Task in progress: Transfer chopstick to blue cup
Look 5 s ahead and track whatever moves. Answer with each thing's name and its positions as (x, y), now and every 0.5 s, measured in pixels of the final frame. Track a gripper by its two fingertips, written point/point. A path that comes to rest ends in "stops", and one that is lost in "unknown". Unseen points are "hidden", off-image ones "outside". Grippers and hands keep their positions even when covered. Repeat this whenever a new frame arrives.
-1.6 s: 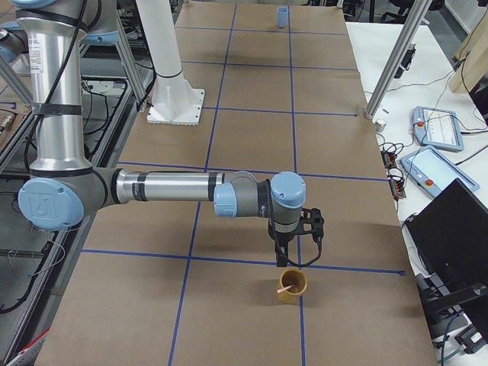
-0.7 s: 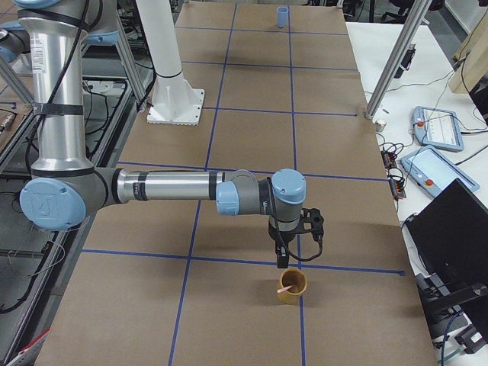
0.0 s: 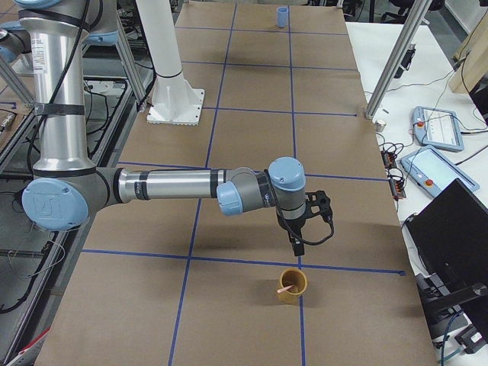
blue cup: (282, 17) (282, 17) (282, 17) (282, 17) (282, 17) (282, 17) (282, 17) (283, 19) (286, 32) (289, 44) (283, 63)
robot's left gripper: outside outside outside (284, 1)/(282, 7) (284, 9)/(281, 16) (284, 14)/(282, 19) (284, 18)/(283, 19) (284, 16)/(283, 16) (290, 15)/(289, 15) (292, 42)/(292, 43) (281, 72)/(281, 72)
robot's right gripper: (292, 226)/(299, 251) (291, 220)/(300, 244) (293, 195)/(300, 217) (290, 187)/(296, 207) stops

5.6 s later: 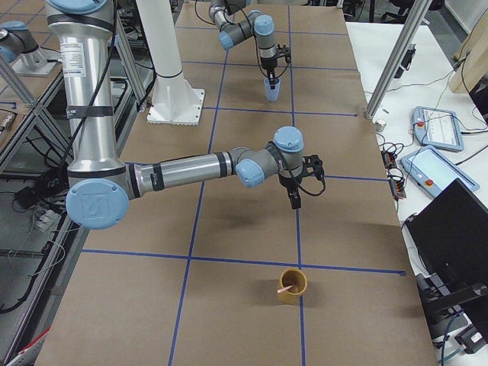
blue cup: (272, 89) (268, 94) (264, 100) stops
robot's left gripper: (270, 92)/(270, 93) (263, 99)/(263, 99) (262, 101)/(261, 102) (261, 102)/(261, 102) (261, 102)/(261, 103) (264, 91)/(263, 100) (283, 65)/(282, 74) (304, 27)/(299, 36) outside/(301, 6) outside outside
robot's right gripper: (289, 188)/(295, 208) (289, 188)/(295, 208) (289, 188)/(295, 208) (288, 188)/(294, 208) (288, 188)/(294, 208) (288, 187)/(295, 207) (289, 186)/(296, 205) (293, 185)/(300, 206) (293, 200)/(302, 223) (287, 230)/(306, 251) (285, 262)/(308, 283)

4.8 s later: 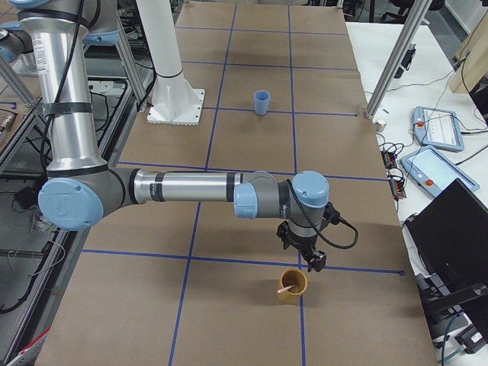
pink chopstick: (287, 288) (287, 288) (287, 288) (287, 288) (287, 288) (286, 283) (284, 269) (288, 257) (292, 243) (298, 186) (301, 132)
robot's right gripper: (287, 250)/(310, 270) (280, 275)/(301, 294) (282, 288)/(288, 295) (282, 291)/(286, 295) (283, 292)/(286, 294) (285, 287)/(287, 289) (279, 272)/(282, 274) (277, 268)/(279, 270) (288, 246)/(290, 248) (302, 188)/(304, 190) (297, 134)/(299, 134)

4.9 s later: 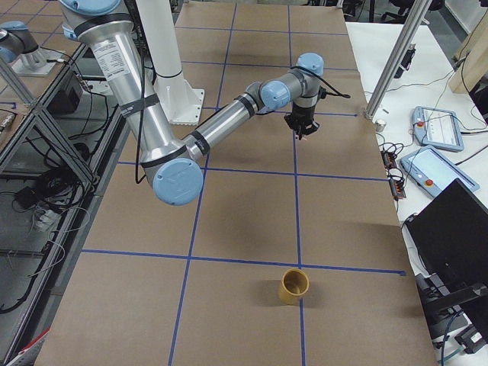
pink chopstick: (303, 137) (290, 102) (278, 86) (266, 87) (256, 92) stops
robot's right gripper: (299, 140)/(301, 141) (286, 101)/(288, 102) (270, 85)/(271, 85) (256, 86)/(258, 86) (249, 89)/(251, 90) (249, 89)/(251, 90) (247, 87)/(254, 89) (244, 83)/(262, 88) (268, 88)/(282, 97) (301, 120)/(313, 134) (310, 173)/(320, 192)

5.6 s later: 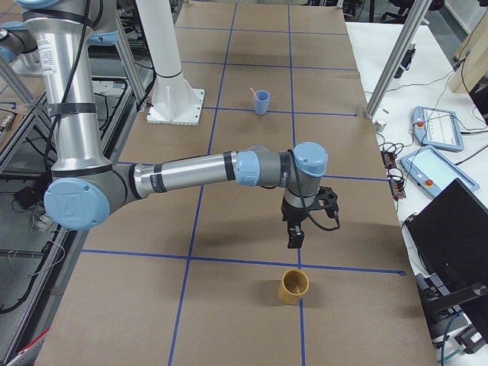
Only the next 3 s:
robot's right gripper: (284, 223)/(289, 248) (275, 229)/(279, 254) stops

